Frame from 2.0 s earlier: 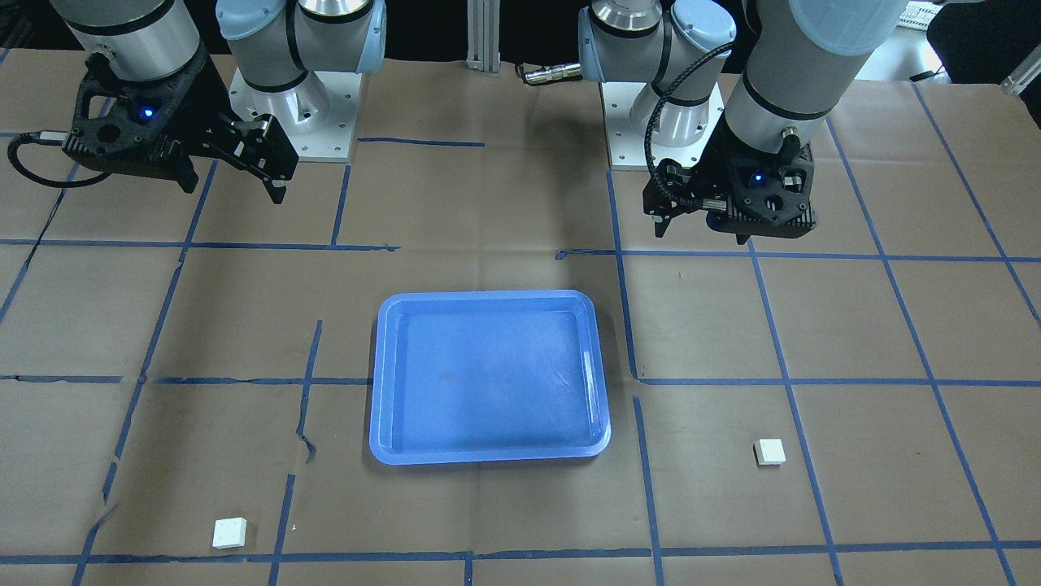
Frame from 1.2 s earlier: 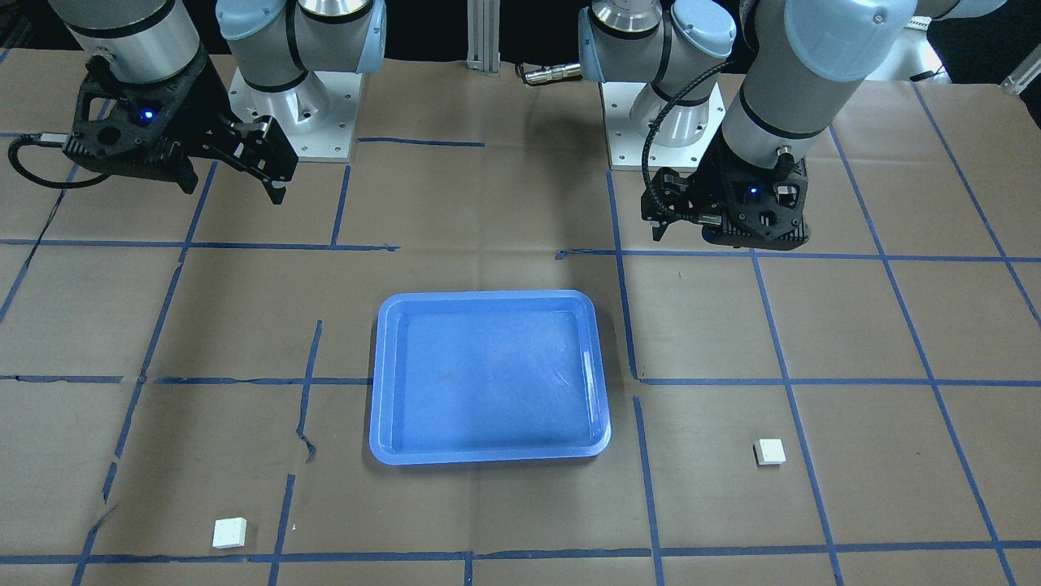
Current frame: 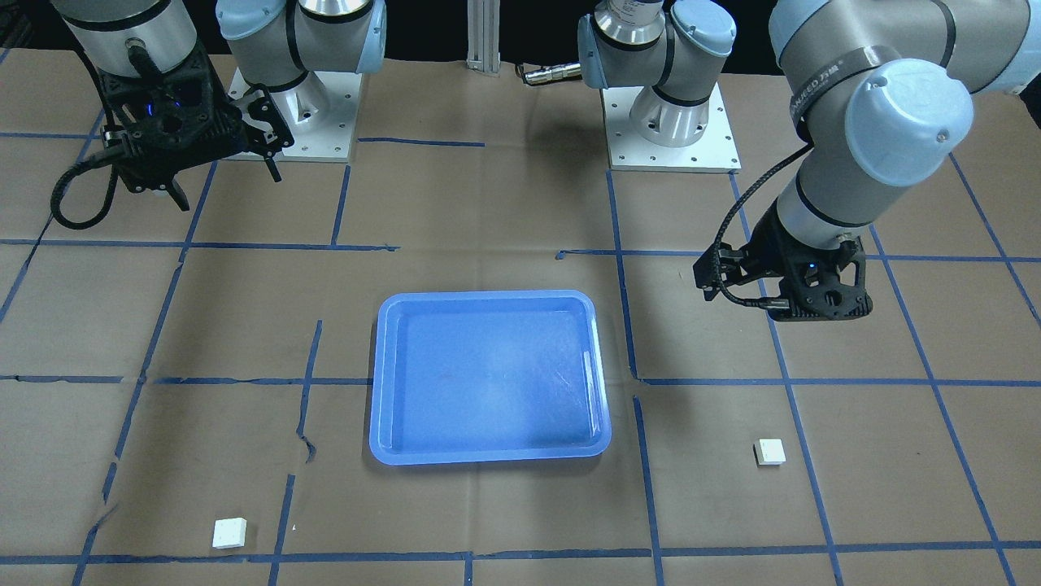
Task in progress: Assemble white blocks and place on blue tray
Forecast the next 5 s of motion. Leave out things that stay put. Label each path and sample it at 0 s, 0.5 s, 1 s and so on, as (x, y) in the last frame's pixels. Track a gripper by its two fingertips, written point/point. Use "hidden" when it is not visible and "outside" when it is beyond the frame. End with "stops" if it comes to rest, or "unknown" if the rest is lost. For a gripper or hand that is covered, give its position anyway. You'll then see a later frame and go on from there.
small white block: (769, 451) (769, 451) (769, 451) (769, 451) (769, 451) (769, 451) (769, 451) (769, 451) (754, 442) (729, 428) hidden
robot's left gripper: (777, 287)/(708, 289) (794, 339)/(729, 344) (807, 379)/(743, 387) (811, 403)/(750, 410) (806, 427)/(747, 434) (792, 438)/(735, 444) (797, 451)/(743, 457) (790, 450)/(741, 455) (788, 450)/(743, 454) (777, 451)/(755, 451) (710, 405)/(686, 399)
robot's right gripper: (277, 182)/(194, 208) (265, 198)/(201, 250) (211, 273)/(164, 343) (154, 384)/(119, 467) (179, 458)/(154, 541) (213, 484)/(202, 561) (222, 492)/(214, 565) (230, 485)/(223, 555) (238, 490)/(231, 560) (242, 495)/(237, 553) (241, 507)/(237, 548)

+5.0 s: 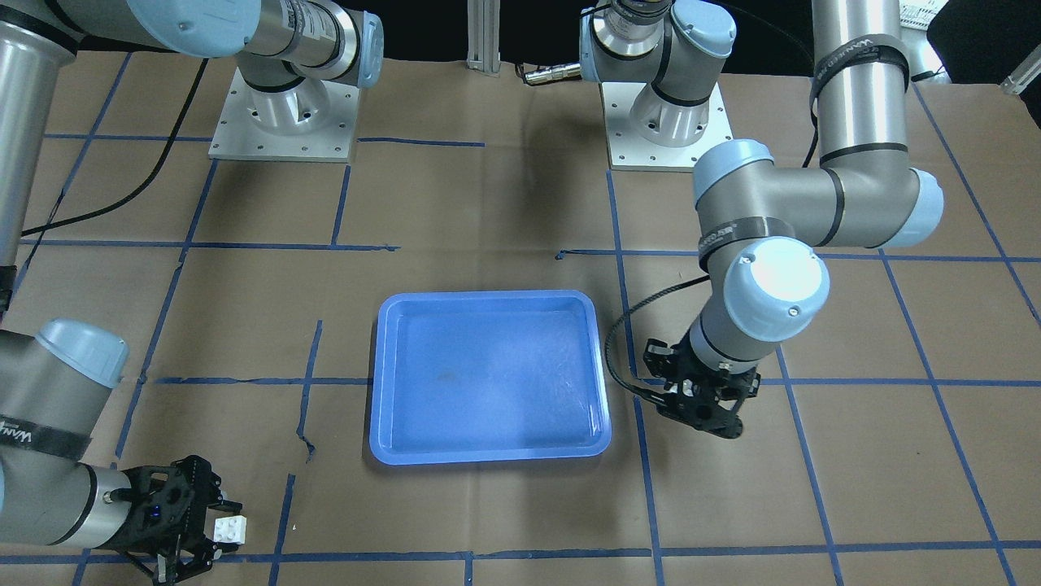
small white block: hidden hidden hidden (514, 383) (509, 369) (505, 362) (503, 369) stops
small white block: (229, 529) (226, 529) (216, 528) (207, 527) (230, 459) (252, 402) (269, 373) (270, 371) (270, 371) (309, 375) (373, 383)
robot's left gripper: (703, 401)/(679, 394) (622, 367)/(605, 349) (566, 371)/(561, 349) (509, 386)/(508, 365) (503, 364)/(503, 343) (504, 367)/(503, 346) (502, 374)/(502, 353) (502, 383)/(500, 342) (503, 387)/(501, 337) (551, 341)/(538, 285) (646, 257)/(616, 199)
robot's right gripper: (241, 508)/(237, 548) (239, 516)/(236, 544) (234, 520)/(230, 548) (218, 512)/(209, 542) (228, 456)/(218, 485) (271, 379)/(263, 406) (281, 361)/(275, 386) (281, 361)/(275, 386) (282, 361)/(276, 386) (294, 359)/(287, 384) (379, 367)/(374, 391)

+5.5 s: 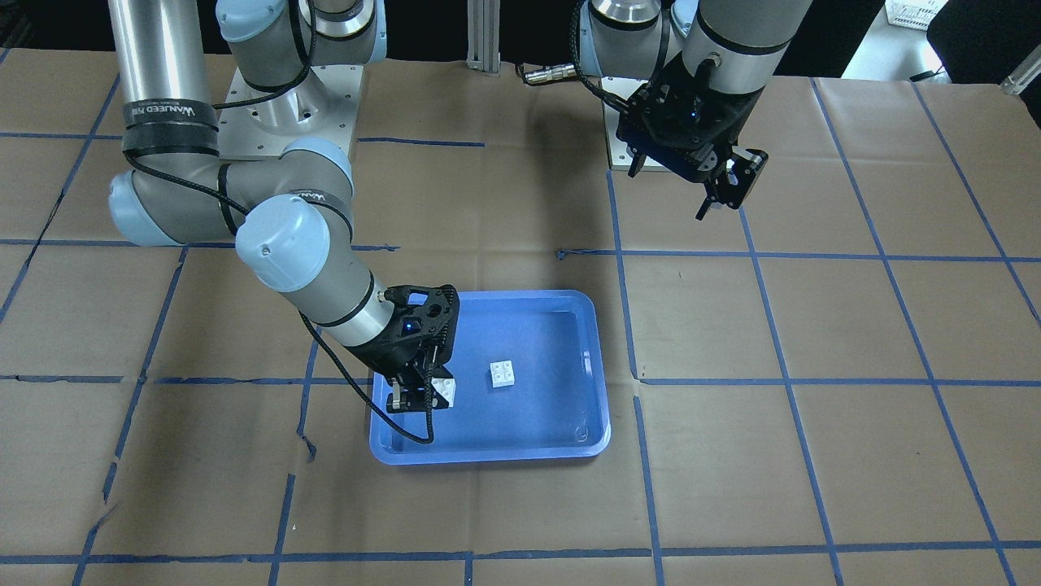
small white block: (442, 391) (453, 386) (463, 381) (470, 379) (475, 378) (477, 378) (478, 378) (481, 376) stops
robot's left gripper: (695, 214)/(636, 174) (720, 190)/(643, 185) (716, 189)/(641, 190) (718, 189)/(642, 190) (722, 188)/(646, 189) (725, 187)/(648, 189) stops
robot's right gripper: (450, 381)/(446, 404) (464, 381)/(462, 403) (470, 372)/(468, 392) (480, 368)/(480, 388) (483, 370)/(481, 390) (484, 369)/(482, 390) (484, 369)/(482, 389) (489, 365)/(488, 385) stops

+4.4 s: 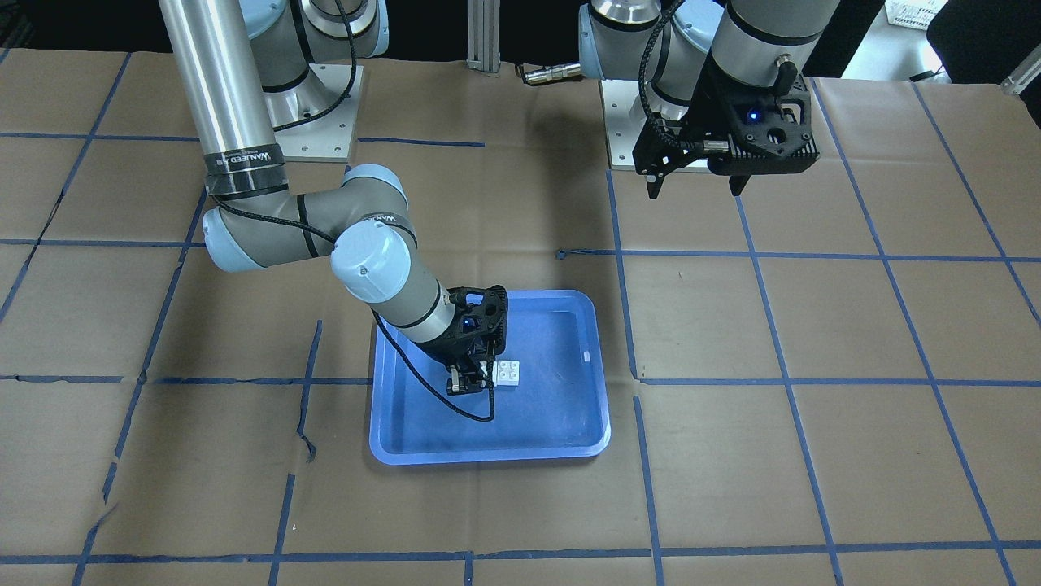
robot's right gripper: (492, 363)/(491, 384) (493, 364)/(491, 384) (493, 357)/(490, 387) (493, 345)/(485, 399) (483, 337)/(474, 393) (435, 315)/(416, 375) (382, 296)/(337, 350) (328, 279)/(253, 308) (275, 237)/(188, 232) (265, 219)/(178, 208) (277, 215)/(191, 207)

